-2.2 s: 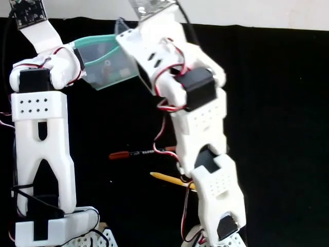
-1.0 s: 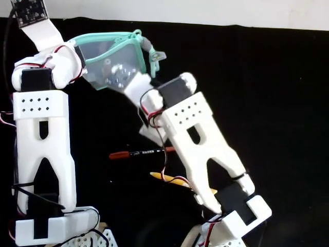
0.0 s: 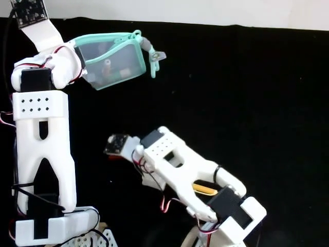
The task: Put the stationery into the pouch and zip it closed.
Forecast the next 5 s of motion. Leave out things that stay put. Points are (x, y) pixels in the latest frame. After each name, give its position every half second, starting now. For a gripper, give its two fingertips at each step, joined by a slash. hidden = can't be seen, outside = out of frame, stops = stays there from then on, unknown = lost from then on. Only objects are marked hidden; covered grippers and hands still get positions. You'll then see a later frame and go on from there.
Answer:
yellow pen: (184, 183) (183, 189) (177, 159) (169, 98) (153, 47) (129, 25) (117, 29) (112, 46) (107, 63) (108, 70) (109, 72)
right gripper: (156, 188)/(164, 172) (156, 187)/(160, 178) (161, 152)/(165, 147) (158, 86)/(164, 82) (139, 27)/(146, 24) (112, 0)/(120, 0) (102, 8)/(110, 8) (100, 29)/(108, 27) (98, 49)/(106, 46) (106, 50)/(123, 42) (110, 63)/(127, 51)

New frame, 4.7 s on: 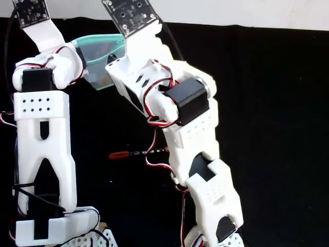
red and black marker: (143, 152) (143, 152) (143, 152) (143, 152) (143, 152) (143, 153) (142, 150) (153, 126) (187, 95) (185, 57) (152, 18)
right gripper: (111, 55)/(129, 44) (109, 69)/(126, 56) (118, 106)/(131, 92) (127, 144)/(135, 128) (127, 161)/(132, 144) (123, 163)/(126, 148) (127, 152)/(129, 148) (149, 123)/(153, 120) (184, 85)/(189, 83) (184, 32)/(190, 32) (150, 0)/(158, 0)

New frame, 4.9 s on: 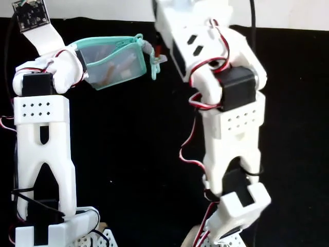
teal mesh zipper pouch: (108, 62) (108, 62) (108, 61) (109, 60) (109, 62) (110, 61) (114, 59) (120, 59) (122, 66) (125, 72) (126, 76)
yellow pen: (109, 73) (109, 73) (109, 73) (111, 73) (114, 73) (116, 73) (121, 72) (125, 73) (128, 79) (131, 85) (133, 89)
red and black marker: (160, 19) (120, 15) (96, 25) (101, 49) (104, 64) (104, 72) (111, 73) (120, 75) (123, 80) (126, 85) (128, 88)
left gripper: (80, 67)/(76, 69) (80, 67)/(76, 69) (80, 67)/(76, 69) (82, 67)/(78, 69) (82, 67)/(78, 69) (82, 66)/(78, 67) (85, 60)/(81, 62) (89, 58)/(85, 60) (92, 63)/(88, 65) (94, 68)/(90, 70) (96, 72)/(92, 73)
right gripper: (159, 0)/(166, 0) (115, 0)/(123, 0) (89, 7)/(97, 5) (95, 26)/(104, 23) (99, 28)/(116, 26) (137, 16)/(159, 16) (173, 20)/(196, 19) (186, 36)/(208, 32) (190, 56)/(211, 52) (193, 76)/(215, 71) (185, 100)/(206, 93)

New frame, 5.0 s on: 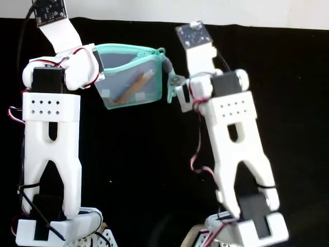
right gripper: (185, 100)/(206, 93) (178, 107)/(198, 98) (172, 89)/(191, 81) (167, 91)/(188, 78) (163, 90)/(185, 77) (166, 87)/(180, 81) (173, 86)/(183, 83) (180, 86)/(189, 83) (188, 86)/(195, 84) (174, 63)/(182, 60) (155, 33)/(164, 30)

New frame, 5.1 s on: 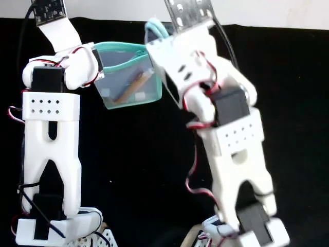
teal mesh zipper pouch: (126, 75) (145, 67) (146, 56) (127, 59) (121, 92) (129, 90) (135, 96) (123, 97) (124, 103) (123, 104) (119, 103)
yellow pen: (132, 89) (155, 81) (150, 72) (123, 73) (111, 101) (117, 100) (137, 111) (125, 110) hidden hidden hidden
red and black marker: (127, 87) (150, 80) (145, 72) (115, 72) (100, 100) (109, 97) (126, 105) hidden hidden hidden hidden
left gripper: (95, 70)/(91, 72) (116, 65)/(112, 66) (118, 49)/(113, 51) (108, 38)/(92, 42) (109, 44)/(71, 52) (88, 47)/(53, 58) (77, 58)/(42, 71) (102, 100)/(62, 110) (136, 125)/(90, 123) (141, 113)/(98, 119) (118, 112)/(109, 113)
right gripper: (151, 27)/(161, 24) (151, 8)/(160, 7) (149, 0)/(158, 0) (148, 0)/(157, 0) (149, 0)/(158, 0) (148, 0)/(157, 0) (142, 0)/(152, 0) (117, 0)/(126, 0) (106, 0)/(115, 0) stops

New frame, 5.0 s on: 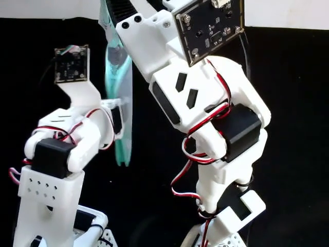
teal mesh zipper pouch: (119, 103) (104, 109) (95, 125) (95, 130) (93, 130) (91, 115) (86, 98) (80, 87) (113, 82) (124, 100) (116, 119)
yellow pen: hidden (107, 121) (96, 140) (96, 143) (95, 144) (94, 127) hidden hidden hidden hidden (109, 114)
left gripper: (118, 112)/(109, 113) (98, 122)/(91, 122) (87, 134)/(79, 133) (87, 143)/(78, 142) (85, 144)/(76, 143) (82, 124)/(73, 123) (79, 99)/(71, 98) (78, 82)/(71, 82) (119, 86)/(112, 84) (141, 103)/(131, 100) (150, 114)/(131, 110)
right gripper: (106, 0)/(115, 0) (138, 0)/(147, 0) (142, 0)/(150, 0) (152, 0)/(158, 0) (162, 15)/(168, 12) (166, 40)/(171, 37) (164, 55)/(169, 52) (160, 58)/(166, 55) (166, 66)/(179, 61) (176, 79)/(197, 74) (182, 90)/(202, 84)

